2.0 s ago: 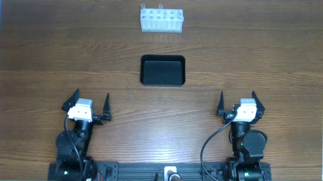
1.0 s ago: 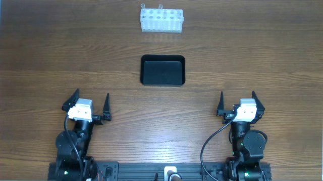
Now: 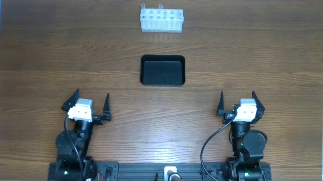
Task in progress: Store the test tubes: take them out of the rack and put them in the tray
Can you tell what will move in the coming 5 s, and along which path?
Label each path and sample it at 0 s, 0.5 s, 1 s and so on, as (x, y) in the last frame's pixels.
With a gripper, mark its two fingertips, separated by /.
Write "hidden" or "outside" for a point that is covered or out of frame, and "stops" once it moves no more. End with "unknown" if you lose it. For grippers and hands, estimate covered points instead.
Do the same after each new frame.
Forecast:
robot's left gripper: (80, 89)/(108, 93) (77, 86)/(106, 90) (75, 67)/(105, 71) (100, 6)/(129, 13) outside outside (131, 2)/(152, 0) (136, 4)/(153, 3) (139, 4)/(151, 3) (141, 5)/(149, 4) (143, 5)/(147, 4)

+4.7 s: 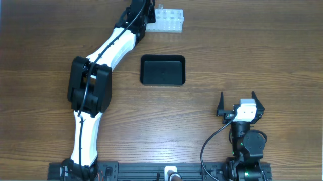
clear test tube: hidden hidden hidden hidden hidden (147, 48) (152, 63) (149, 69) (148, 72) (150, 72) (155, 73)
robot's left gripper: (141, 5)/(148, 4) (143, 5)/(147, 5) (144, 5)/(146, 5) (143, 4)/(146, 4) outside (145, 34)/(148, 34) (152, 51)/(155, 51) (148, 56)/(151, 55) (145, 57)/(148, 57) (145, 58)/(150, 58) (142, 37)/(154, 35)

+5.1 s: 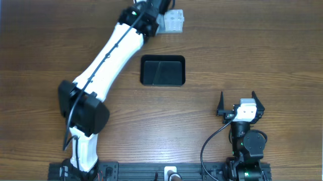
robot's left gripper: (142, 17)/(154, 14) outside outside (149, 2)/(159, 6) (150, 3)/(161, 7) (152, 2)/(163, 7) (153, 3)/(163, 8) (156, 3)/(165, 7) (159, 5)/(164, 8) stops

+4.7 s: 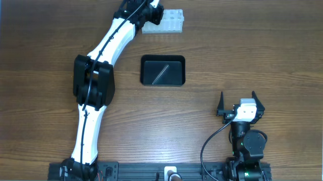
clear test tube: hidden hidden hidden hidden (148, 40) (150, 58) (150, 64) (149, 69) (149, 71) stops
robot's left gripper: (160, 6)/(162, 7) (160, 5)/(162, 6) outside outside (148, 28)/(151, 28) (150, 48)/(153, 48) (149, 54)/(152, 54) (149, 57)/(152, 57) (149, 59)/(152, 59) (148, 59)/(154, 59) outside

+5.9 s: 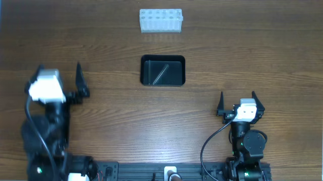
robot's left gripper: (43, 65)/(78, 63) (60, 85)/(92, 86) (71, 86)/(100, 89) (77, 89)/(105, 93) stops
robot's right gripper: (223, 92)/(252, 91) (223, 92)/(252, 91) (223, 92)/(251, 91) (223, 92)/(251, 91) (223, 92)/(251, 91) (223, 92)/(251, 91) (223, 92)/(252, 91) (225, 78)/(255, 77) (210, 39)/(237, 36) (160, 28)/(184, 23) (146, 21)/(171, 19)

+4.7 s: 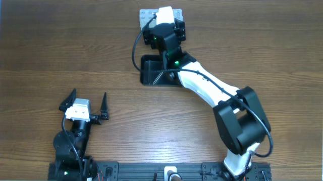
robot's right gripper: (150, 24)/(174, 20) (143, 18)/(166, 16) (144, 13)/(168, 13) (152, 10)/(176, 11) (152, 9)/(175, 10) (155, 12)/(173, 12) (159, 13)/(169, 13) (161, 13)/(167, 13) (163, 13)/(166, 13) stops

